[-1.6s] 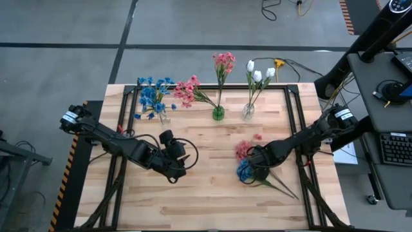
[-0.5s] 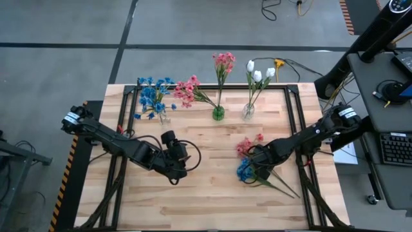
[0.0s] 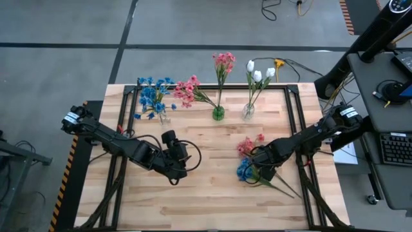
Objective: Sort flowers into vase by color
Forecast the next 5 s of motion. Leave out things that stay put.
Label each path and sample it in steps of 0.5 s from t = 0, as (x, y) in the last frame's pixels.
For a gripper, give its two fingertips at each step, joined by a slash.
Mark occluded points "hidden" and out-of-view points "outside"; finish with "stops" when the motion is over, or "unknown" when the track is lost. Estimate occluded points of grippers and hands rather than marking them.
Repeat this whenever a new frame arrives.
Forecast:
pink flower stem: (261, 157) (260, 157) (259, 153) (249, 128) (237, 106) (234, 92) (231, 84) (230, 83) (229, 83) stops
robot's right gripper: (270, 170)/(275, 163) (267, 169)/(271, 163) (270, 162)/(271, 162) (254, 139)/(254, 139) (232, 118)/(232, 118) (225, 98)/(225, 98) (226, 90)/(226, 90) (223, 90)/(223, 90) (221, 90)/(221, 90) stops

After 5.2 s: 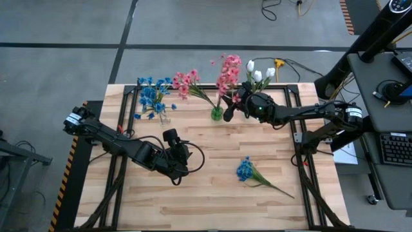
pink flower stem: (227, 84) (229, 92) (235, 98) (240, 101) (242, 105) (245, 106) (248, 105) stops
robot's left gripper: (189, 142)/(192, 151) (189, 142)/(192, 151) (189, 141)/(192, 151) (189, 141)/(192, 151) (189, 141)/(192, 151) (189, 141)/(192, 151) (189, 141)/(192, 151) (189, 141)/(192, 151) (189, 141)/(192, 151) (189, 141)/(191, 151) (176, 159)/(179, 168)
robot's right gripper: (220, 93)/(221, 91) (219, 96)/(224, 90) (224, 100)/(231, 91) (230, 104)/(237, 95) (233, 109)/(240, 98) (241, 113)/(249, 103) (245, 114)/(252, 103) (247, 113)/(254, 103) (249, 115)/(255, 106) (261, 118)/(269, 111) (270, 125)/(278, 118)

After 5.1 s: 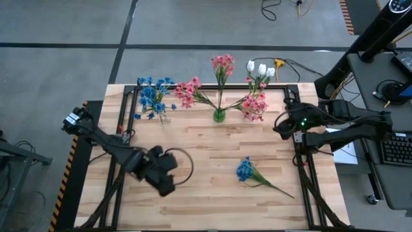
blue flower stem: (256, 177) (256, 177) (256, 177) (256, 177) (255, 177) (249, 179) (239, 184) (240, 186) (239, 187) (236, 185) (232, 184)
robot's left gripper: (171, 166)/(174, 175) (162, 173)/(165, 182) (156, 178)/(159, 187) (157, 186)/(160, 196) (159, 185)/(161, 194) (163, 183)/(166, 193) (180, 185)/(182, 196) (206, 188)/(207, 199) (221, 186)/(221, 197) (226, 182)/(226, 193) (228, 184)/(228, 190)
robot's right gripper: (273, 128)/(282, 121) (273, 149)/(282, 141) (262, 178)/(267, 166) (259, 183)/(263, 170) (256, 185)/(258, 176) (254, 182)/(254, 180) (232, 191)/(232, 190) (226, 190)/(225, 189) (224, 190)/(224, 188) (221, 186)/(221, 184) (219, 186)/(219, 185)

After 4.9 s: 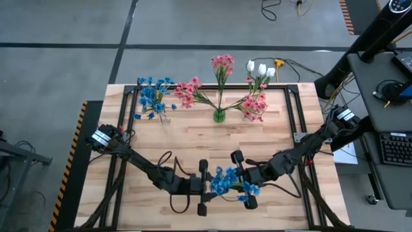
blue flower stem: (233, 184) (227, 181) (224, 172) (197, 149) (170, 126) (148, 106) (148, 110) (142, 128) (145, 119) (143, 112) (142, 107)
robot's left gripper: (228, 184)/(228, 191) (228, 186)/(228, 187) (222, 173)/(222, 174) (198, 156)/(198, 157) (170, 128)/(170, 128) (155, 113)/(156, 113) (156, 111)/(156, 111) (161, 139)/(161, 139) (160, 121)/(160, 121) (155, 112)/(155, 112) (152, 107)/(152, 107)
robot's right gripper: (220, 186)/(219, 185) (219, 185)/(218, 182) (218, 178)/(216, 165) (221, 161)/(221, 147) (226, 153)/(227, 140) (225, 152)/(226, 140) (225, 152)/(226, 140) (225, 152)/(226, 140) (224, 149)/(225, 137) (222, 142)/(224, 130) (222, 142)/(224, 131)

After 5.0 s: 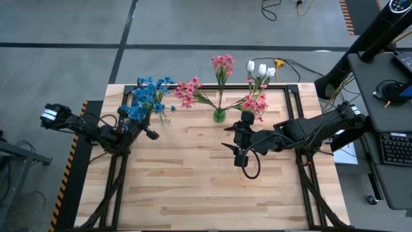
robot's left gripper: (152, 107)/(152, 107) (153, 103)/(153, 103) (152, 102)/(152, 102) (152, 101)/(153, 101) (150, 100)/(152, 101) (149, 100)/(153, 102) (145, 100)/(152, 104) (144, 105)/(153, 109) (143, 102)/(155, 108) (143, 103)/(155, 109) (142, 100)/(154, 106)

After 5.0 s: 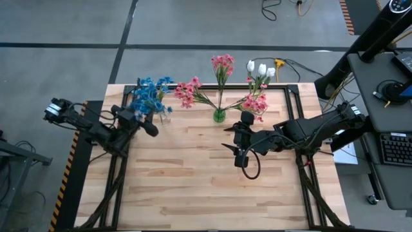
robot's left gripper: (142, 100)/(154, 106) (135, 95)/(147, 101) (131, 88)/(143, 95) (130, 85)/(143, 92) (140, 100)/(149, 110) (151, 151)/(156, 163) (171, 217)/(169, 228) (171, 149)/(173, 159) (156, 127)/(158, 129) (148, 109)/(148, 109) (145, 107)/(145, 107)

